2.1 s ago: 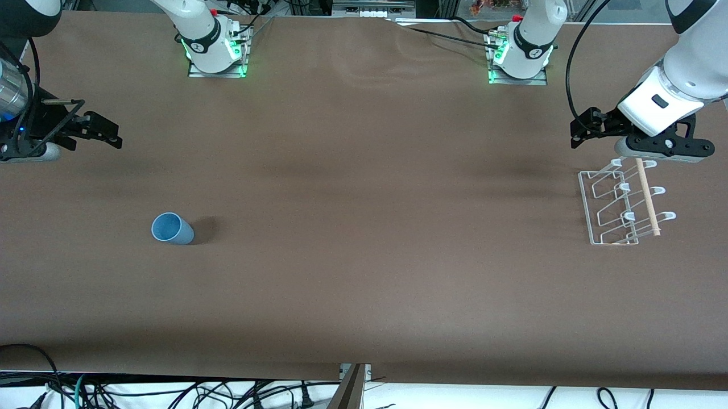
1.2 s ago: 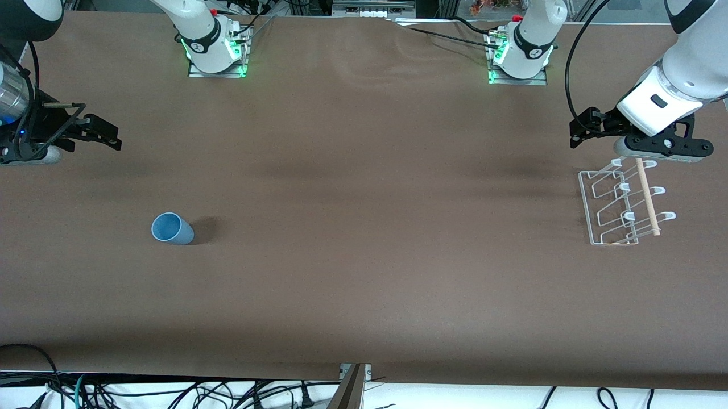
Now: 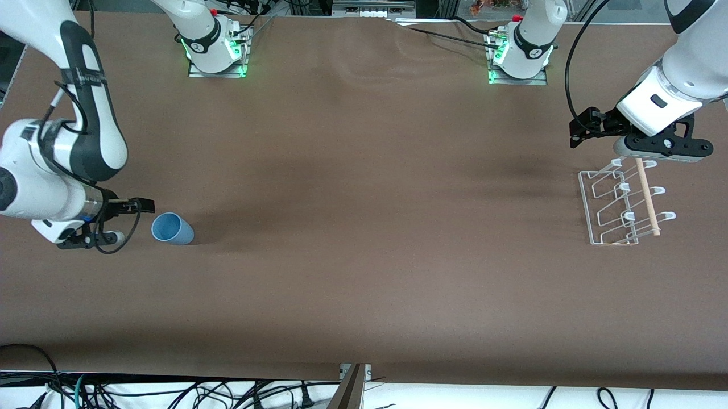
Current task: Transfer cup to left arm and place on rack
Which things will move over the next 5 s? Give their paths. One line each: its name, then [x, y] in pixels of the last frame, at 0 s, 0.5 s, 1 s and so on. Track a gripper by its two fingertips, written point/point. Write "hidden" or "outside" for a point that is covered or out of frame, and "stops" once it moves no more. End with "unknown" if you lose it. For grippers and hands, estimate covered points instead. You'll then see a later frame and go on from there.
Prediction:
blue cup: [173, 228] [173, 228] [173, 228] [175, 224] [183, 221] [254, 214] [329, 206] [386, 186] [423, 149] [430, 141] [430, 144]
robot's left gripper: [573, 143]/[617, 148] [573, 143]/[617, 148] [573, 143]/[617, 148] [573, 143]/[617, 148] [573, 143]/[617, 148] [562, 136]/[604, 142] [525, 128]/[561, 144] [503, 136]/[523, 168] [494, 150]/[499, 190] [471, 141]/[470, 181] [449, 128]/[445, 168]
robot's right gripper: [117, 212]/[151, 209] [129, 225]/[162, 221] [140, 227]/[167, 224] [160, 227]/[162, 226] [166, 223]/[168, 223] [226, 197]/[227, 197] [310, 200]/[311, 201] [381, 177]/[382, 178] [418, 133]/[419, 135] stops

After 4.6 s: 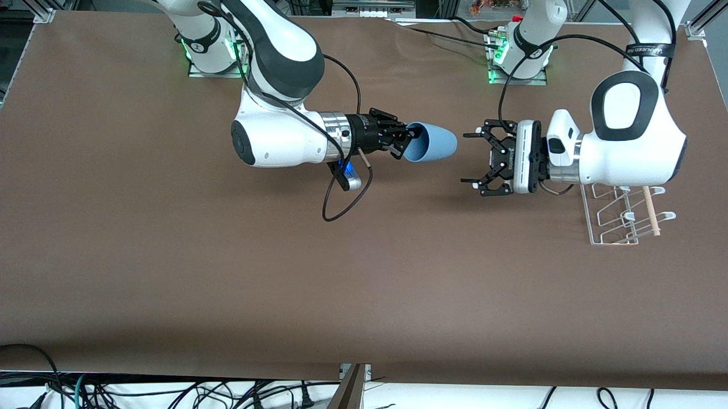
blue cup: [430, 142] [431, 144] [431, 146] [431, 146] [437, 146] [463, 139] [498, 141] hidden hidden hidden hidden
robot's left gripper: [465, 138]/[463, 178] [442, 124]/[437, 164] [435, 132]/[432, 161] [434, 132]/[432, 162] [439, 132]/[437, 162] [469, 126]/[468, 155] [521, 124]/[524, 151] [594, 119]/[605, 144] [621, 121]/[640, 141] [634, 130]/[654, 148] [637, 138]/[656, 156]
robot's right gripper: [419, 130]/[420, 131] [420, 133]/[421, 134] [420, 133]/[421, 135] [406, 138]/[419, 152] [351, 164]/[371, 190] [248, 163]/[262, 188] [135, 129]/[148, 146] [108, 149]/[126, 164] [122, 163]/[154, 175] [105, 157]/[144, 163] [83, 160]/[125, 162]

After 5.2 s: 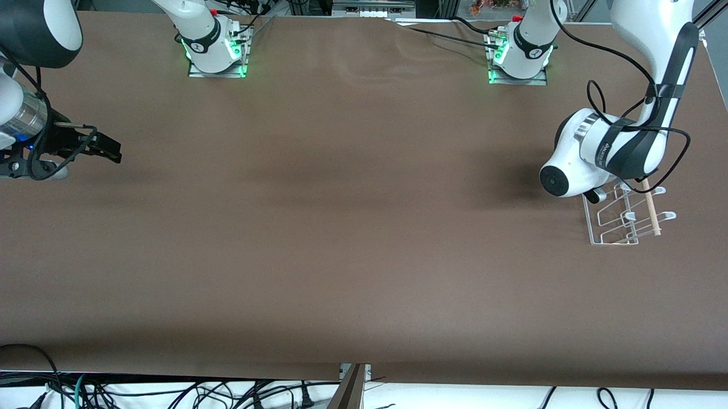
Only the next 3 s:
robot's left gripper: [635, 140]/[653, 158] [631, 141]/[649, 160] [625, 139]/[649, 164] [613, 140]/[645, 162] [580, 151]/[621, 162] [581, 158]/[624, 166] [586, 159]/[630, 161]
robot's right gripper: [75, 157]/[117, 159] [68, 150]/[112, 150] [70, 150]/[114, 151] [77, 151]/[120, 150] [86, 153]/[132, 149] [93, 153]/[139, 148] [94, 153]/[140, 148]

